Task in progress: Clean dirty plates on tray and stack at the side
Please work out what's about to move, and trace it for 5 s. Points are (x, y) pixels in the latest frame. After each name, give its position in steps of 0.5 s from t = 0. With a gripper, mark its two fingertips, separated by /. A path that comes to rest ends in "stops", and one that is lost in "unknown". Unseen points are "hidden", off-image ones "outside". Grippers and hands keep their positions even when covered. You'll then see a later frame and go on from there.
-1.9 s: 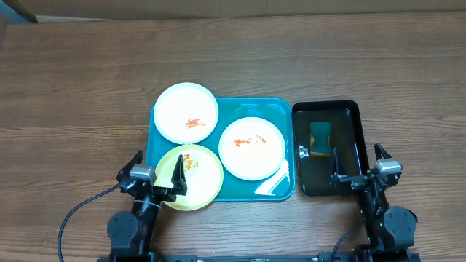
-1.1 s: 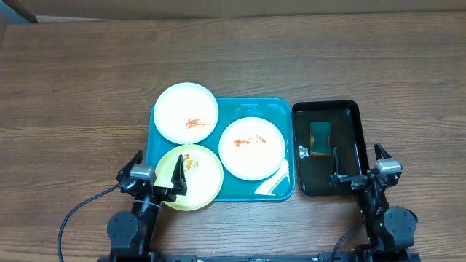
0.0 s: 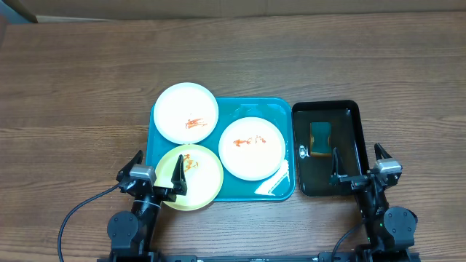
yellow plate: (189, 178) (189, 178) (189, 178) (189, 178) (189, 178) (189, 178) (194, 177) (197, 176) stops
robot's left gripper: (143, 152)/(180, 156) (143, 152)/(180, 156) (141, 162)/(178, 163) (138, 179)/(176, 173) (145, 187)/(180, 176) (150, 196)/(183, 183) (162, 193)/(173, 189) (165, 187)/(172, 184) (162, 182)/(169, 179) stops
robot's right gripper: (335, 151)/(374, 146) (334, 151)/(374, 146) (334, 154)/(370, 154) (330, 138)/(366, 142) (318, 135)/(352, 139) (320, 137)/(354, 142) (320, 137)/(354, 142) (322, 136)/(357, 140) stops

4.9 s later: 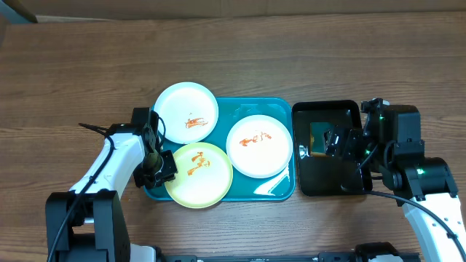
robot's right gripper: (324, 136)/(359, 141) (324, 136)/(359, 141) (324, 136)/(359, 141) (323, 137)/(353, 140) (315, 135)/(340, 137) (312, 142)/(334, 145) (305, 144)/(327, 143) (307, 144)/(327, 144) (312, 144)/(323, 146) (319, 148)/(320, 148) (330, 135)/(331, 135)

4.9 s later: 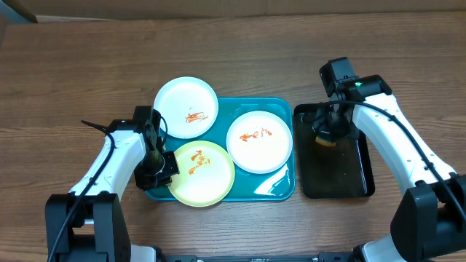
yellow plate: (200, 174) (201, 173) (201, 173) (201, 172) (202, 172) (204, 175) (203, 179) (206, 175) (211, 172) stops
pinkish white plate with sauce: (259, 143) (259, 141) (259, 140) (259, 139) (259, 138) (260, 135) (260, 135) (260, 132) (259, 128) stops
green and yellow sponge: (327, 130) (264, 148) (201, 166) (192, 167) (193, 165) (210, 157) (206, 164) (209, 161) (219, 157) (224, 159) (224, 159)
robot's left gripper: (168, 185)/(169, 185) (169, 184)/(169, 184) (169, 183)/(169, 183) (170, 183)/(170, 183) (170, 184)/(170, 184) (172, 184)/(172, 184) (170, 185)/(171, 185) (171, 184)/(171, 184) (175, 181)/(181, 179) (178, 178)/(192, 172) (179, 179)/(189, 175)
robot's right gripper: (330, 133)/(331, 133) (279, 132)/(279, 132) (203, 170)/(203, 169) (192, 169)/(192, 169) (195, 166)/(195, 165) (219, 165)/(219, 165) (208, 161)/(208, 161) (215, 181)/(215, 181) (224, 164)/(224, 164) (230, 163)/(230, 162) (229, 162)/(229, 162)

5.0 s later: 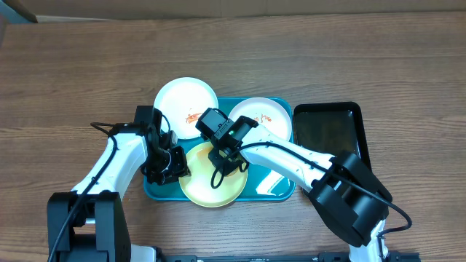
green and yellow sponge: (224, 159) (220, 156) (216, 154) (214, 157) (222, 158) (227, 162) (221, 160) (234, 160) (229, 154) (216, 156) (208, 156)
robot's left gripper: (179, 179)/(189, 175) (182, 183)/(189, 181) (186, 182)/(187, 182) (186, 187)/(187, 186) stops
robot's right gripper: (229, 162)/(229, 162) (229, 162)/(229, 162) (223, 156)/(223, 156) (218, 161)/(218, 161) (231, 158)/(231, 158) (235, 173)/(235, 173) (217, 169)/(217, 169) (245, 157)/(245, 157) (230, 158)/(230, 158) (218, 152)/(218, 152) (213, 160)/(213, 160)

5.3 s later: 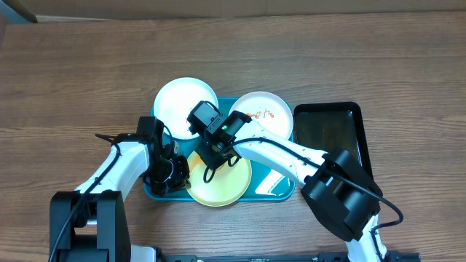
yellow plate: (218, 174) (218, 174) (220, 173) (221, 177) (213, 163) (195, 147) (193, 140) (205, 142) (192, 136) (178, 131) (155, 129)
green and yellow sponge: (210, 154) (214, 158) (223, 155) (237, 159) (282, 127) (322, 122) (327, 132) stops
robot's left gripper: (189, 187)/(189, 187) (189, 187)/(189, 187) (190, 187)/(190, 187) (190, 187)/(190, 187) (183, 175)/(183, 175) (161, 157)/(161, 157) (160, 147)/(160, 147) (170, 141)/(170, 141) (181, 127)/(181, 127) (176, 128)/(176, 128) (111, 135)/(111, 135)
robot's right gripper: (215, 158)/(215, 157) (219, 161)/(219, 161) (228, 155)/(228, 155) (241, 165)/(241, 165) (283, 126)/(283, 126) (330, 125)/(330, 125) (328, 139)/(328, 139) stops

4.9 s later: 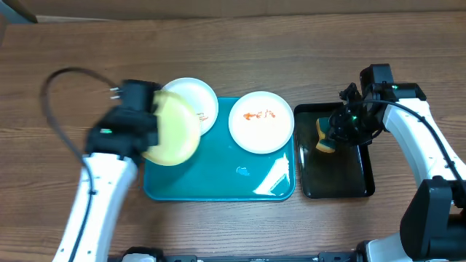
yellow plate: (167, 127) (104, 139) (100, 141) (104, 143) stops
white plate with sauce: (186, 108) (186, 108) (186, 108) (186, 108) (186, 108) (186, 108) (196, 105) (199, 135) (200, 146) (200, 152) (200, 154)
pinkish white plate with sauce: (261, 122) (261, 122) (261, 122) (261, 122) (261, 122) (261, 122) (261, 122) (265, 133) stops
green and yellow sponge: (326, 135) (326, 136) (326, 137) (326, 137) (326, 137) (326, 137) (326, 137) (327, 137) (331, 149) (337, 164) (348, 160)
robot's left gripper: (129, 129)/(129, 129) (74, 159)/(74, 159) (73, 162)/(77, 157) (90, 141)/(118, 119) (147, 90)/(181, 91) (152, 82)/(180, 87) (170, 97)/(170, 98) (170, 140)/(170, 140) (168, 162)/(168, 162) stops
robot's right gripper: (328, 140)/(328, 140) (329, 141)/(329, 141) (329, 142)/(329, 142) (329, 142)/(329, 142) (329, 142)/(329, 142) (329, 142)/(329, 142) (329, 142)/(329, 142) (329, 142)/(329, 142) (331, 144)/(331, 144) (330, 171)/(330, 171) (357, 157)/(357, 157)

